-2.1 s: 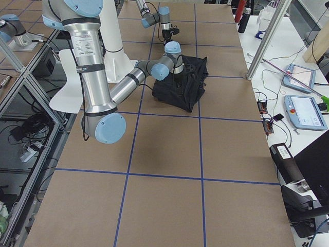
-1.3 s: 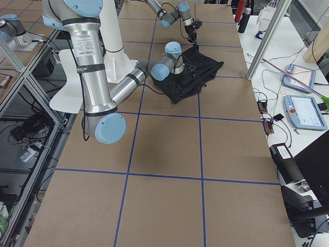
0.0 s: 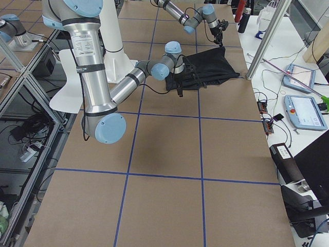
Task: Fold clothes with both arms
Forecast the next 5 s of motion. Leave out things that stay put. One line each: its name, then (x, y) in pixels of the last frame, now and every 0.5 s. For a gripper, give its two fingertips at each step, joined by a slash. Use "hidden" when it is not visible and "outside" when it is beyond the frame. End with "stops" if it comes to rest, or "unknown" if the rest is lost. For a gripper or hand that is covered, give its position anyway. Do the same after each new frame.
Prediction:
black garment: (199, 70) (199, 71) (199, 71) (199, 71) (199, 71) (199, 71) (199, 71) (198, 72) (193, 75) (189, 77) (187, 78)
robot's left gripper: (221, 46)/(221, 47) (217, 36)/(213, 40) (215, 31)/(210, 36) stops
robot's right gripper: (181, 86)/(181, 96) (185, 83)/(185, 92) (189, 79)/(188, 88) (192, 83)/(191, 91) (193, 86)/(193, 89) (194, 86)/(193, 90) (195, 86)/(194, 88) (189, 85)/(189, 86) (174, 86)/(174, 86) (173, 89)/(173, 90) (174, 89)/(174, 90)

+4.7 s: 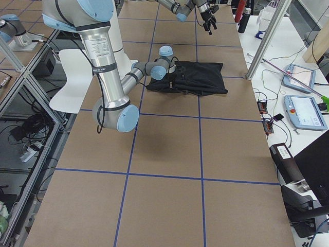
robot's right gripper: (174, 89)/(174, 90) (175, 88)/(175, 89) (175, 78)/(174, 84) (164, 73)/(164, 80) (165, 77)/(166, 82) (166, 80)/(168, 84) (166, 81)/(168, 84) (167, 82)/(169, 84) (168, 82)/(168, 83) stops

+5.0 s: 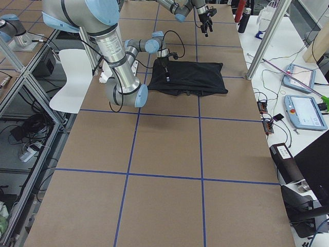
robot's left gripper: (211, 33)/(207, 38) (211, 33)/(207, 38) (211, 33)/(207, 38) (211, 33)/(206, 38) (211, 34)/(206, 38) (210, 34)/(206, 38) (197, 41)/(195, 44) (175, 51)/(174, 54) (162, 57)/(161, 61) (159, 60)/(158, 63) (158, 61)/(158, 63)
robot's right gripper: (168, 81)/(168, 82) (170, 82)/(170, 82) (169, 89)/(169, 89) (167, 91)/(167, 91) (166, 88)/(166, 91) (171, 78)/(171, 84) (169, 75)/(170, 83) (166, 82)/(167, 91) stops

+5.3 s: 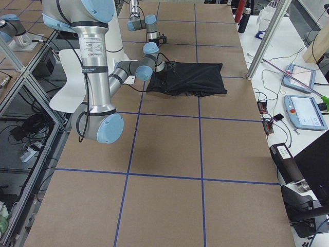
robot's right gripper: (167, 82)/(167, 92) (167, 82)/(167, 92) (168, 80)/(168, 90) (171, 73)/(168, 82) (171, 74)/(166, 81) (167, 78)/(162, 84) (164, 80)/(160, 87) (163, 82)/(159, 89) (163, 84)/(159, 90) (162, 84)/(161, 87) (162, 83)/(162, 84)

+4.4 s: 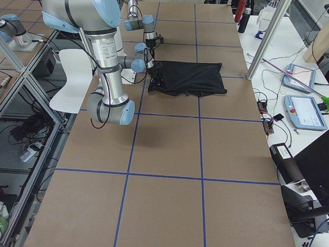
black garment: (187, 79) (184, 77) (181, 75) (178, 73) (178, 73) (179, 73) (181, 74) (184, 75) (186, 76) (189, 76) (190, 77)
robot's left gripper: (154, 64)/(154, 64) (154, 64)/(154, 64) (155, 60)/(155, 60) (153, 46)/(153, 46) (153, 42)/(153, 42) (163, 45)/(163, 45) (173, 47)/(174, 47) (184, 49)/(184, 49) (193, 52)/(193, 52) (196, 57)/(196, 57) (198, 56)/(198, 57)
robot's right gripper: (163, 84)/(160, 87) (162, 84)/(162, 84) (163, 78)/(163, 79) (155, 69)/(155, 69) (154, 63)/(153, 64) (162, 65)/(162, 66) (171, 67)/(171, 67) (180, 68)/(180, 68) (192, 70)/(192, 70) (199, 75)/(199, 76) (200, 74)/(200, 76)

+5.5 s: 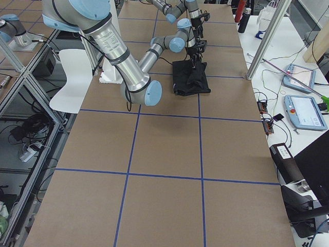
robot's left gripper: (202, 39)/(199, 44) (204, 33)/(200, 38) (204, 33)/(200, 37) (205, 32)/(201, 36) (204, 31)/(201, 35) (204, 31)/(200, 35) (202, 23)/(198, 28) (201, 3)/(196, 9) outside outside outside
robot's right gripper: (198, 62)/(195, 70) (186, 64)/(184, 68) (188, 69)/(188, 69) (206, 72)/(206, 72) (226, 74)/(226, 74) (222, 72)/(222, 72) (211, 77)/(211, 84) (202, 97)/(206, 107) (185, 137)/(189, 152) (166, 158)/(166, 175) (165, 160)/(165, 177)

